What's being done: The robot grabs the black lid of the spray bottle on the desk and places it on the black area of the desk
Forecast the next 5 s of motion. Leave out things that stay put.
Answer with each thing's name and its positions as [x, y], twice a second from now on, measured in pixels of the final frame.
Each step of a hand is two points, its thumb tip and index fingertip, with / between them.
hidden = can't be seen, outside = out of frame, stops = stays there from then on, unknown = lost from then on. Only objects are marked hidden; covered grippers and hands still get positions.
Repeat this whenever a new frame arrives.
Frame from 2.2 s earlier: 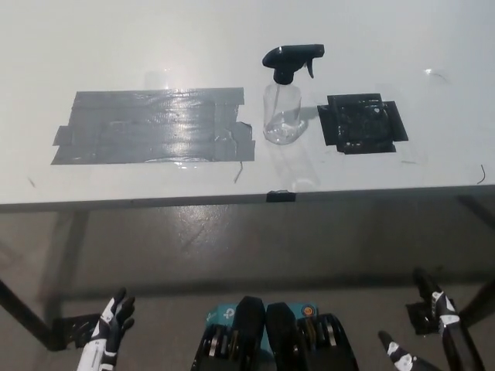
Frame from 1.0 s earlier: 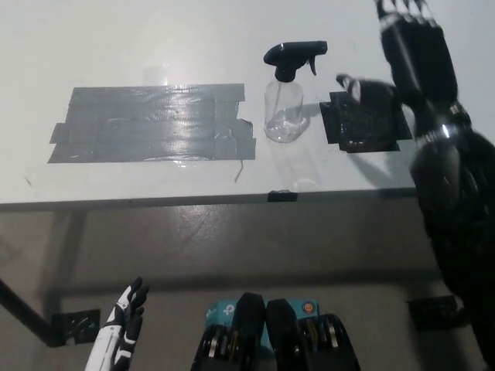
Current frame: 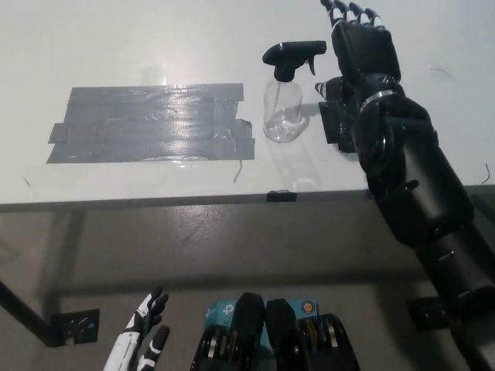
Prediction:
left robot hand: [166, 327]/[160, 288] [182, 328]/[166, 287] [189, 329]/[169, 286] [188, 325]/[171, 283] [183, 323]/[169, 282] [183, 319]/[168, 276] [182, 315]/[169, 272] [181, 314]/[170, 272] [181, 314]/[170, 272] stops
right robot hand: [316, 87]/[323, 0] [302, 89]/[310, 4] [284, 86]/[281, 2] [280, 80]/[271, 1] [293, 76]/[285, 1] [303, 73]/[294, 11] [306, 79]/[297, 16] [311, 88]/[303, 25] [309, 82]/[302, 16] [304, 71]/[300, 4] [304, 71]/[300, 25]

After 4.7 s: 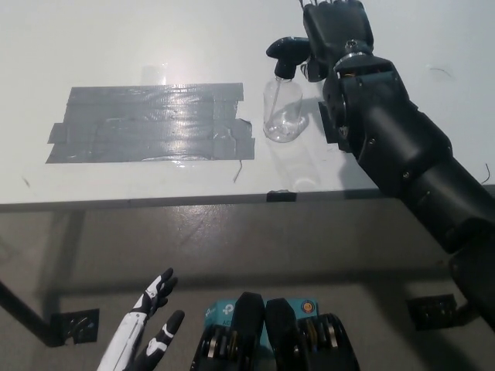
black spray bottle lid with tube: [293, 56] [295, 53] [297, 48] hidden hidden [384, 77] [373, 106] [381, 116] [420, 121] [427, 123] [427, 123]
left robot hand: [181, 311]/[171, 269] [182, 310]/[172, 267] [184, 305]/[172, 262] [185, 305]/[171, 261] [182, 306]/[167, 261] [174, 307]/[160, 264] [170, 306]/[158, 263] [170, 302]/[155, 259] [174, 275]/[155, 229] [161, 236]/[158, 192] [160, 234]/[161, 192]
right robot hand: [302, 67]/[300, 1] [305, 69]/[301, 31] [306, 47]/[304, 19] [302, 2]/[306, 0] outside [381, 95]/[388, 61] [372, 123]/[381, 72] [383, 129]/[392, 71] [436, 53]/[445, 14] [461, 40]/[484, 0] [396, 223]/[412, 139]

